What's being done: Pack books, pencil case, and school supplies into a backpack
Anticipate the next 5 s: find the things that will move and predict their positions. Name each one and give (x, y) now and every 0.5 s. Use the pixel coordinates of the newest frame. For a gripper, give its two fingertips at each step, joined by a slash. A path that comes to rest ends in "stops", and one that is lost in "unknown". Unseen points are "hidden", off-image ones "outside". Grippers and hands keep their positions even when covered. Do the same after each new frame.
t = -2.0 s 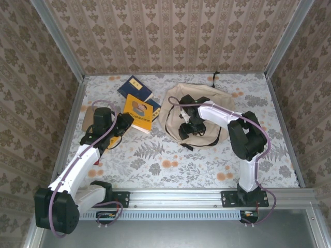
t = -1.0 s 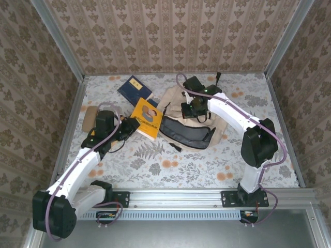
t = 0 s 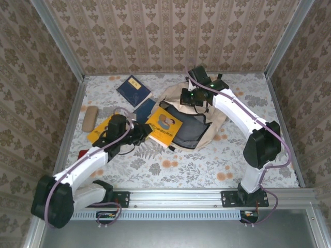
beige backpack: (190, 116) (190, 116) (191, 115) (191, 113) (192, 113) (193, 113) (194, 114) (196, 114) (198, 116) (199, 118) (199, 119)
yellow book with cartoon figures: (163, 127) (178, 122) hidden hidden hidden (190, 107) (192, 107) (195, 106) (198, 107) hidden hidden
robot's left gripper: (153, 130)/(154, 129) (171, 123)/(172, 121) (183, 116)/(184, 115) (191, 110)/(192, 109) (184, 116)/(189, 110) (180, 118)/(183, 115) (184, 117)/(186, 115) (182, 119)/(184, 116) (164, 127)/(170, 122) (127, 124)/(139, 117) (112, 132)/(125, 124)
robot's right gripper: (182, 100)/(182, 100) (180, 96)/(180, 96) (182, 96)/(182, 96) (183, 99)/(183, 99) (190, 100)/(191, 100) (193, 100)/(193, 100) (193, 102)/(193, 102) (202, 103)/(202, 103) (208, 122)/(208, 122) (199, 123)/(212, 127) (188, 121)/(202, 124)

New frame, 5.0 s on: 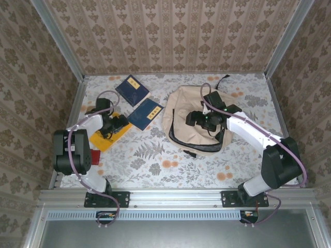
yellow book with blue-haired figure: (110, 132) (127, 139) (141, 147) (141, 147) (142, 147) (150, 147) (152, 147) (154, 144) (151, 138) (155, 125) (162, 109)
blue book with yellow label: (145, 114) (153, 112) (153, 112) (153, 112) (153, 112) (153, 112) (153, 111) (154, 111) (154, 109) stops
robot's left gripper: (112, 132)/(125, 124) (131, 139)/(145, 131) (139, 142)/(153, 134) (123, 145)/(135, 137) (127, 150)/(137, 145) (136, 155)/(144, 151) (139, 153)/(147, 148) (145, 145)/(150, 140) (144, 144)/(146, 142) (145, 118)/(146, 117) (160, 98)/(161, 97)
robot's right gripper: (188, 121)/(202, 124) (185, 122)/(198, 125) (180, 125)/(193, 127) (159, 142)/(170, 142) (157, 144)/(165, 144) (159, 148)/(165, 148) (161, 148)/(165, 148) (162, 147)/(166, 147) (160, 147)/(166, 146) (167, 112)/(179, 116) (172, 96)/(178, 104)

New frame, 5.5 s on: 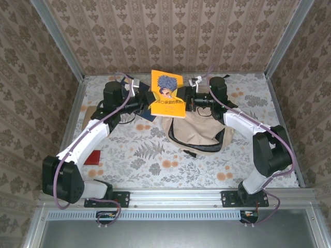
yellow book with blue-haired figure: (168, 94) (168, 100) (174, 98) (162, 103) (149, 108) (140, 114) (138, 118) (140, 120) (148, 129) (166, 129) (180, 125)
robot's left gripper: (159, 98)/(159, 97) (159, 105)/(162, 99) (162, 109)/(164, 104) (166, 108)/(167, 105) (154, 115)/(155, 114) (133, 120)/(134, 119) (134, 124)/(135, 122) (136, 126)/(137, 125) (142, 134)/(143, 133) (157, 134)/(158, 133) (175, 130)/(177, 129)
robot's right gripper: (171, 94)/(174, 100) (175, 100)/(176, 101) (180, 98)/(180, 100) (177, 102)/(177, 104) (180, 107)/(192, 113) (191, 131)/(205, 129) (187, 132)/(198, 128) (189, 120)/(190, 120) (187, 101)/(187, 101) (185, 100)/(185, 100) (182, 99)/(183, 99)

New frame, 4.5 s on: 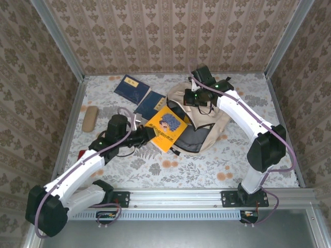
yellow book with blue-haired figure: (166, 129) (180, 125) (186, 121) (188, 118) (190, 118) (192, 113) (192, 114) (192, 114) hidden (194, 106) (194, 107)
robot's left gripper: (157, 134)/(158, 133) (175, 130)/(176, 129) (181, 124)/(182, 123) (179, 120)/(180, 119) (183, 124)/(185, 123) (187, 118)/(191, 114) (178, 127)/(183, 121) (178, 128)/(182, 124) (185, 123)/(187, 121) (187, 117)/(189, 115) (169, 122)/(174, 118)
robot's right gripper: (185, 100)/(185, 100) (182, 99)/(183, 99) (184, 100)/(184, 100) (185, 99)/(185, 99) (185, 100)/(186, 100) (187, 100)/(187, 100) (187, 101)/(188, 101) (187, 101)/(188, 101) (188, 101)/(188, 101) (188, 101)/(189, 101) (190, 107)/(191, 107)

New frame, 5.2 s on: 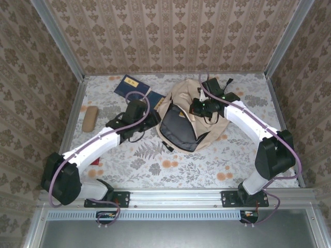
blue book with yellow label: (152, 106) (152, 106) (151, 107) (147, 120) (144, 133) (144, 133) (146, 138) (148, 146) (148, 149) (148, 149) (150, 148)
robot's left gripper: (153, 120)/(159, 116) (143, 108)/(152, 104) (147, 109)/(156, 107) (142, 131)/(152, 128) (132, 132)/(144, 126) (129, 131)/(138, 128) (134, 136)/(140, 136) (132, 153)/(140, 152) (132, 149)/(141, 146) (135, 154)/(143, 150) (138, 152)/(146, 149)
robot's right gripper: (191, 109)/(191, 109) (191, 123)/(192, 124) (193, 132)/(193, 132) (188, 128)/(188, 128) (182, 123)/(191, 124) (160, 134)/(167, 133) (157, 137)/(164, 136) (160, 150)/(166, 149) (154, 151)/(160, 151) (157, 153)/(161, 153) (158, 154)/(162, 153)

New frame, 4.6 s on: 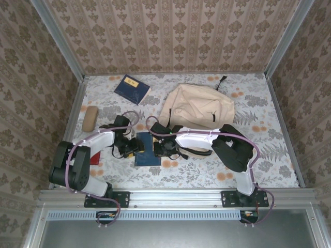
blue book with yellow label: (148, 149) (151, 147) (151, 146) (148, 134) (163, 106) (171, 102) (172, 100) (172, 99) (171, 100) (164, 103) (148, 110)
robot's left gripper: (136, 154)/(143, 150) (140, 149)/(147, 146) (146, 148)/(149, 145) (143, 136)/(144, 135) (157, 110)/(158, 110) (167, 106)/(168, 105) (161, 101)/(162, 100) (163, 108)/(166, 102) (164, 110)/(166, 105) (166, 107)/(166, 106) (142, 115)/(143, 114)
robot's right gripper: (157, 154)/(161, 153) (159, 153)/(163, 153) (158, 153)/(162, 153) (157, 140)/(167, 140) (173, 110)/(182, 116) (173, 98)/(176, 107) (175, 97)/(176, 100) (177, 99)/(177, 100) (180, 98)/(181, 100) (178, 103)/(180, 108) (188, 126)/(199, 127)

